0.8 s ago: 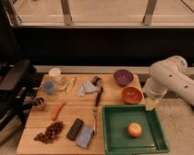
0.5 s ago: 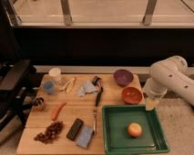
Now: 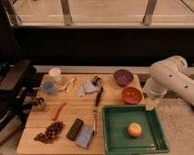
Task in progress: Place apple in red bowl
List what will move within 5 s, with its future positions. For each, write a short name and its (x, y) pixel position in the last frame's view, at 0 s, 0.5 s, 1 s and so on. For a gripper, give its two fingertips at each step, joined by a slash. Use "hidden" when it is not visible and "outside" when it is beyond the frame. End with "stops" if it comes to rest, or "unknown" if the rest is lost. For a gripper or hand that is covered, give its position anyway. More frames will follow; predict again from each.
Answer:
red-yellow apple: (135, 130) (135, 130) (135, 130) (135, 130) (135, 130) (135, 130) (135, 130) (135, 130) (135, 130) (135, 129) (137, 124)
robot's right gripper: (149, 110)/(144, 92) (149, 110)/(144, 92) (149, 110)/(144, 92) (149, 110)/(144, 92) (150, 112)/(146, 94) (145, 122)/(142, 104) (145, 132)/(142, 114) (140, 138)/(138, 120) (137, 139)/(135, 121) (135, 133)/(134, 121) (136, 125)/(136, 124)

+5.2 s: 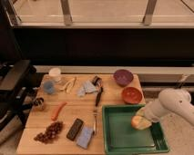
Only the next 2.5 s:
red-yellow apple: (138, 122) (145, 99) (141, 89) (139, 91) (136, 93) (135, 95)
robot's right gripper: (138, 122)/(138, 121) (145, 100)/(145, 99) (142, 88)/(142, 87) (139, 95)/(141, 86) (136, 100)/(139, 85) (135, 101)/(138, 86)

